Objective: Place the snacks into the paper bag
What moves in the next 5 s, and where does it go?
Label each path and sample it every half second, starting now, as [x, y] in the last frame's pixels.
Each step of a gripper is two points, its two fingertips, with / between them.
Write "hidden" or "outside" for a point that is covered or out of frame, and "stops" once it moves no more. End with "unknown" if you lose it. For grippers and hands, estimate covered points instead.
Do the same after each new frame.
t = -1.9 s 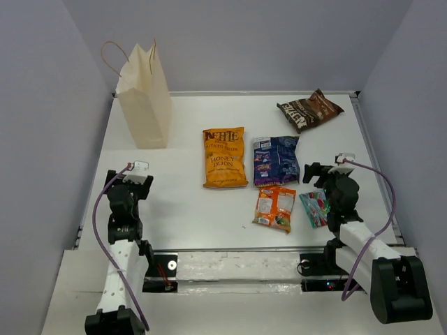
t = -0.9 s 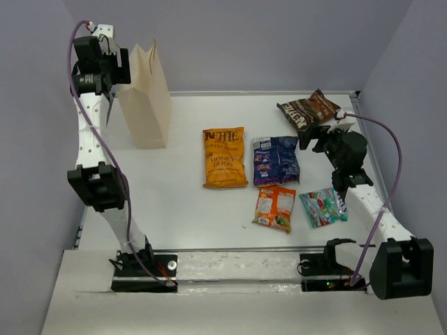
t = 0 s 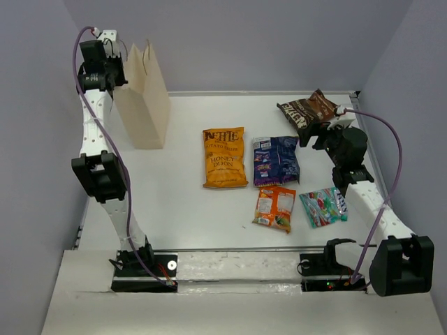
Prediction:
beige paper bag: [142, 99] [149, 113] [158, 124] [163, 125] [167, 132] [168, 133] [169, 132] [175, 130] [182, 124] stops
yellow Kettle chips bag: [225, 158] [225, 158] [225, 158] [223, 159] [218, 161] [223, 127] [221, 33] [194, 26] [186, 41] [194, 65] [189, 85]
robot's left gripper: [123, 76]/[123, 76] [134, 93]/[134, 93] [143, 104]/[143, 104] [148, 111]/[148, 111] [149, 117]/[149, 117] [148, 117]/[148, 117] [152, 114]/[152, 114] [158, 112]/[158, 112] [163, 106]/[163, 106] [160, 106]/[160, 106] [159, 105]/[159, 105]
robot's right gripper: [297, 128]/[319, 126] [292, 124]/[313, 125] [235, 147]/[252, 148] [220, 161]/[237, 162] [226, 163]/[226, 163] [225, 135]/[225, 135] [223, 2]/[223, 2] [179, 22]/[179, 22] [172, 35]/[172, 35] [183, 78]/[183, 78] [175, 93]/[178, 92]

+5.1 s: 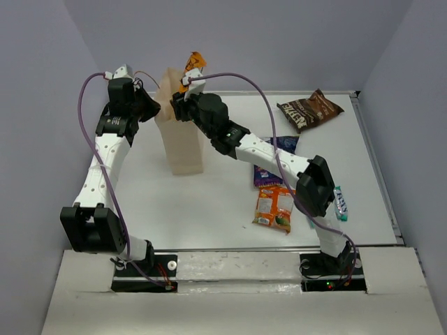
yellow Kettle chips bag: [185, 88] [187, 105] [188, 106] [188, 107] [188, 107] [189, 107] [191, 108] [193, 110] hidden hidden [191, 115]
blue and purple snack bag: [276, 161] [276, 161] [276, 161] [276, 161] [275, 150] [232, 40] [190, 60] [191, 82] [200, 97] [200, 101] [202, 104]
robot's right gripper: [169, 100]/[180, 95] [164, 92]/[186, 77] [290, 113]/[312, 118] [281, 164]/[296, 171] [279, 159]/[281, 160] [244, 25]/[249, 24] [168, 51]/[172, 48] [183, 73]/[187, 69] [181, 101]/[183, 97] [160, 114]/[170, 93] [199, 76]/[220, 69]

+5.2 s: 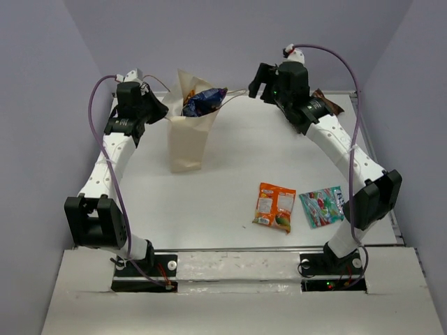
beige paper bag: [189, 121] [189, 121] [189, 120] [191, 120] [196, 124] [198, 123] stops
yellow Kettle chips bag: [191, 115] [191, 115] [191, 116] [192, 120] [195, 126] [196, 123] stops
brown Kettle chips bag: [309, 112] [309, 112] [309, 112] [309, 112] [309, 112] [309, 112] [309, 112] [310, 111] [309, 95] [275, 34] [196, 37]
robot's right gripper: [246, 86]/[267, 91] [234, 83]/[251, 92] [233, 85]/[233, 85] [186, 76]/[186, 76] [216, 73]/[238, 71] [273, 111]/[298, 112] [309, 128]/[322, 146] [301, 113]/[309, 130] [308, 118]/[308, 118] [278, 9]/[278, 9] [194, 43]/[194, 43]

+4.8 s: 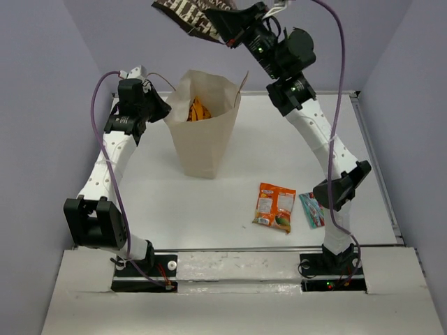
brown Kettle chips bag: [201, 13] [187, 81] [196, 92] [199, 95] [203, 102] [205, 103] [205, 103] [205, 103] [205, 103] [205, 103] [205, 108]
orange candy bag: [275, 207] [275, 207] [275, 207] [275, 207] [275, 207] [275, 207] [275, 207] [275, 205] [267, 173] [217, 37] [200, 77]
robot's right gripper: [209, 8]/[209, 8] [191, 82]/[191, 82] [203, 92]/[203, 93] [189, 103]/[207, 101] [190, 85]/[207, 76] [219, 114]/[239, 109] [269, 212]/[294, 217] [268, 214]/[287, 219] [267, 182]/[269, 182] [217, 25]/[218, 25] [195, 110]/[200, 108]

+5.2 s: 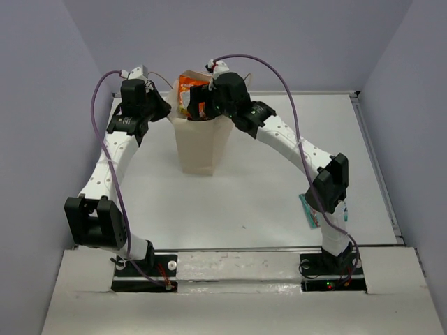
orange candy bag: [196, 98] [198, 98] [199, 98] [199, 98] [199, 98] [199, 98] [199, 99] [200, 101] hidden [205, 104] [205, 104]
teal Fox's candy bag: [324, 207] [324, 207] [324, 207] [324, 205] [324, 199] [300, 119] [238, 48] [193, 97] [197, 99] [202, 99] [202, 100]
robot's right gripper: [187, 109]/[208, 102] [241, 62]/[270, 61] [308, 188]/[331, 201] [309, 195]/[326, 211] [314, 199]/[317, 202] [302, 117]/[305, 119] [193, 51]/[196, 51] [195, 106]/[198, 106] [186, 114]/[208, 114] [203, 64]/[229, 65] [227, 82]/[251, 87]

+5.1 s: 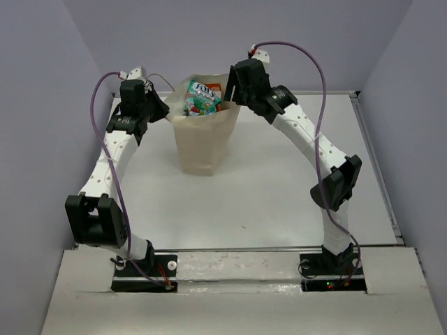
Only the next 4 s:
teal Fox's candy bag: [202, 100] [193, 102] [185, 109] [188, 109] stops
robot's left gripper: [168, 107]/[168, 107] [163, 103]/[163, 103] [164, 104]/[164, 104] [153, 106]/[169, 103] [151, 103]/[175, 99] [141, 83]/[167, 79] [83, 79]/[113, 71] [93, 143]/[117, 136] [100, 148]/[124, 142]
robot's right gripper: [229, 91]/[247, 95] [226, 91]/[226, 91] [214, 93]/[223, 92] [210, 89]/[232, 87] [216, 88]/[240, 86] [216, 89]/[240, 84] [312, 43]/[341, 54] [312, 150]/[333, 160] [311, 145]/[331, 157]

